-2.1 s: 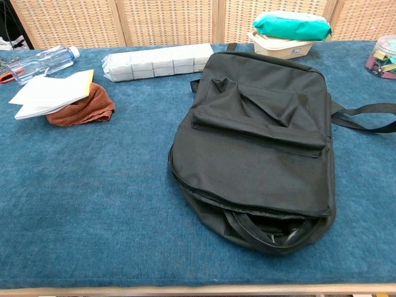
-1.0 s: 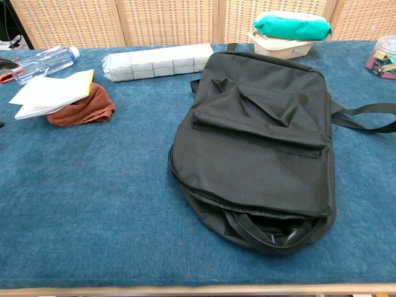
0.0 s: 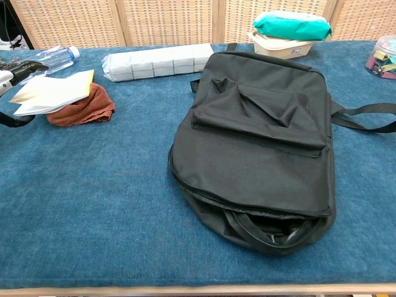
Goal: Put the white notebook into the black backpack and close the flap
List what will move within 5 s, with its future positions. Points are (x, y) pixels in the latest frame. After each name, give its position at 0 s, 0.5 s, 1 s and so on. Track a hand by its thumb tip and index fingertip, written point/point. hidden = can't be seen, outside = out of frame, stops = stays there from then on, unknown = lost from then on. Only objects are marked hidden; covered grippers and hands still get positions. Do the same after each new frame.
white notebook with yellow stripe: (54, 93) (54, 91) (52, 89) (42, 79) (38, 57) (33, 38) (27, 26) (22, 23) (21, 25) (21, 26) (32, 19)
left robot hand: (34, 116)/(48, 68) (33, 108)/(49, 87) (30, 99)/(40, 95) (24, 75)/(31, 64) (10, 24)/(17, 18) outside outside outside outside outside outside
right robot hand: outside outside outside outside (395, 170)/(360, 100) (377, 185)/(326, 111) (333, 210)/(268, 135) (286, 227)/(230, 156) (282, 217)/(238, 163) (289, 183)/(262, 167) (246, 152)/(235, 133)

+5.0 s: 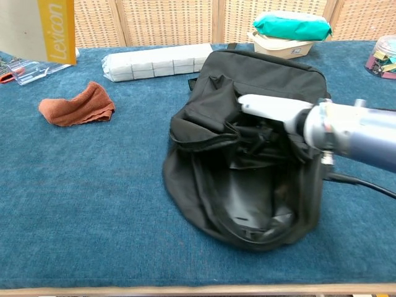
white notebook with yellow stripe: (32, 19) (52, 22) (83, 36) (155, 59) (218, 84) (227, 102) (202, 123) (191, 150) (194, 115) (197, 114) (202, 116)
black backpack: (251, 147) (218, 131) (215, 123) (216, 120) (217, 118) (218, 115) (218, 113) (218, 112) (218, 107) stops
left robot hand: outside outside outside outside (190, 22)/(207, 17) (207, 55)/(225, 47) (176, 83)/(192, 73) (160, 115)/(176, 113) (165, 97)/(177, 95) (166, 99)/(178, 101) (138, 105)/(171, 50)
right robot hand: (246, 152)/(235, 133) (204, 114)/(199, 96) (226, 82)/(222, 63) (237, 67)/(230, 49) (248, 58)/(240, 39) (256, 54)/(249, 35) (261, 49)/(254, 30) (262, 46)/(256, 27) (263, 43)/(257, 24) (267, 43)/(262, 24) (269, 46)/(264, 26)

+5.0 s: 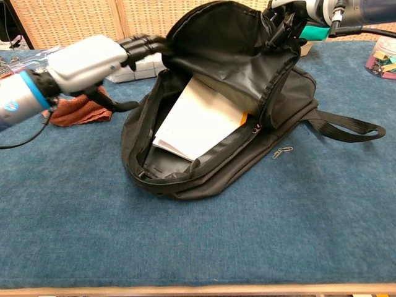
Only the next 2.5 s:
black backpack: (218, 108) (217, 116) (217, 119) stops
left robot hand: (138, 105)/(171, 50) (54, 35)/(72, 8) outside outside outside outside
right robot hand: (269, 46)/(264, 26) (243, 90)/(240, 45) (228, 107)/(213, 54) (249, 111)/(220, 57) (329, 114)/(293, 58) (395, 111)/(368, 61)

